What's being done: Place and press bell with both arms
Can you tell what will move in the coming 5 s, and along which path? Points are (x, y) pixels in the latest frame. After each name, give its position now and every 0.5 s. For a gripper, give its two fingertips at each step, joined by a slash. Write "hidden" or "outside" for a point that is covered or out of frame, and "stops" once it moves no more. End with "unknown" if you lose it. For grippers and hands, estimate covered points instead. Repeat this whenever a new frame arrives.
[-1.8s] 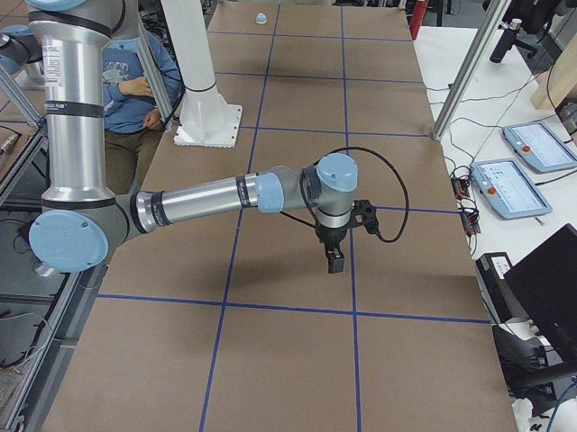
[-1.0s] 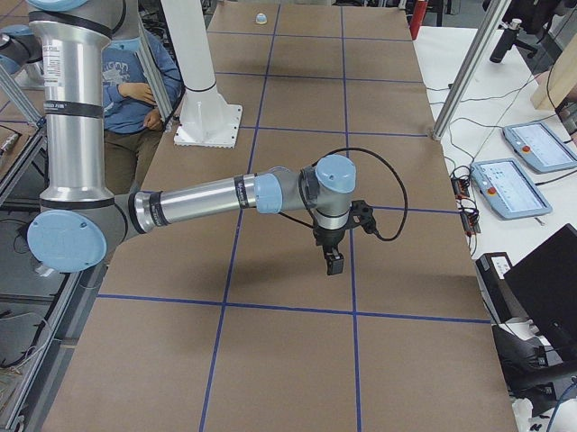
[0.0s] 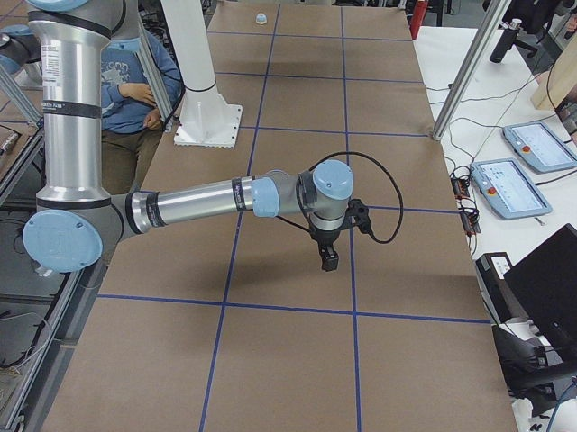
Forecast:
robot's left gripper: outside/(303, 4) (292, 1)/(291, 8) (280, 6)/(280, 12) (271, 8)/(271, 15) (268, 14)/(268, 20) (263, 18)/(263, 24) (257, 17)/(258, 24) (260, 19)/(260, 25) stops
robot's right gripper: (316, 241)/(326, 268) (315, 235)/(325, 263) (314, 229)/(324, 257) (314, 227)/(324, 255) (315, 222)/(326, 249) stops

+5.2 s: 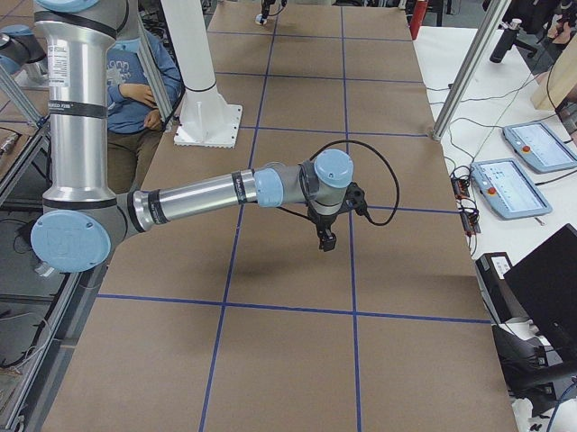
small blue and white bell: (261, 19) (274, 19) (286, 19) (298, 37) (312, 77) (317, 107) (317, 122) (317, 126) stops
robot's left gripper: (260, 22)/(260, 27) (261, 24)/(261, 28) (273, 22)/(273, 26) (298, 27)/(298, 31) (311, 67)/(312, 74) (318, 103)/(318, 111) (317, 120)/(318, 128) (317, 124)/(317, 133) (316, 125)/(316, 134) (326, 112)/(327, 122) (331, 82)/(333, 90)
robot's right gripper: (312, 220)/(323, 247) (312, 219)/(323, 246) (312, 219)/(323, 246) (313, 219)/(324, 245) (314, 221)/(324, 247) (315, 221)/(326, 248) (315, 221)/(325, 247) (314, 222)/(325, 248) (314, 222)/(325, 248) (325, 208)/(335, 234) (340, 162)/(346, 183)

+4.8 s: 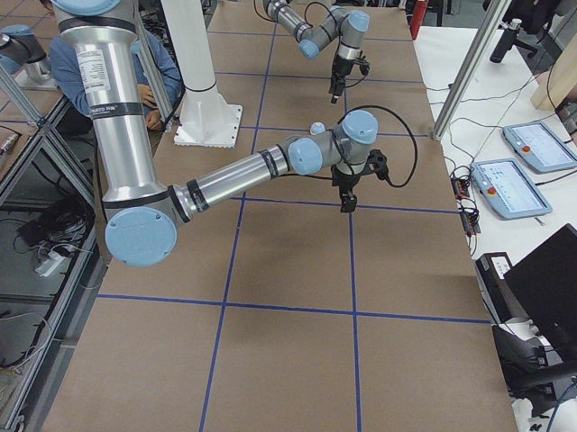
robot's left gripper: (330, 95)/(333, 104) (327, 68)/(328, 74) (322, 61)/(322, 66) stops
robot's right gripper: (336, 185)/(344, 208) (334, 136)/(336, 153) (330, 121)/(330, 135) (324, 121)/(324, 135) (320, 122)/(320, 134) (319, 123)/(319, 135) (318, 125)/(318, 136) (317, 126)/(317, 136) (317, 125)/(317, 136) (320, 119)/(320, 132) (320, 115)/(320, 122)

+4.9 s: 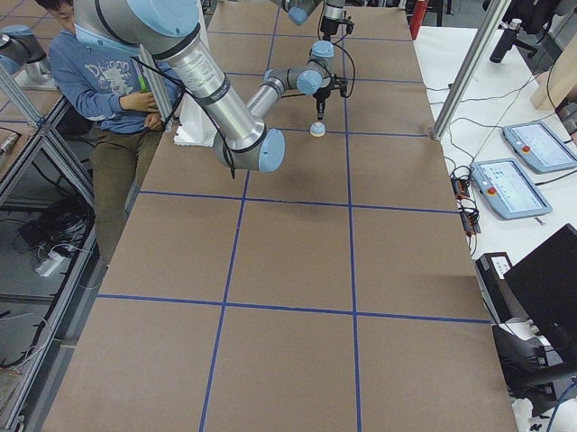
robot's left gripper: (321, 60)/(320, 65) (321, 60)/(320, 65) (321, 60)/(321, 65) (321, 60)/(320, 65) (321, 59)/(320, 64) (323, 48)/(321, 54) (327, 28)/(322, 33) (329, 9)/(324, 15) outside/(322, 7) stops
robot's right gripper: (320, 115)/(320, 123) (319, 118)/(319, 118) (317, 123)/(317, 123) (317, 125)/(317, 125) (324, 127)/(324, 127) (330, 149)/(330, 149) (342, 183)/(343, 185) (331, 223)/(336, 242) (322, 240)/(327, 269) stops

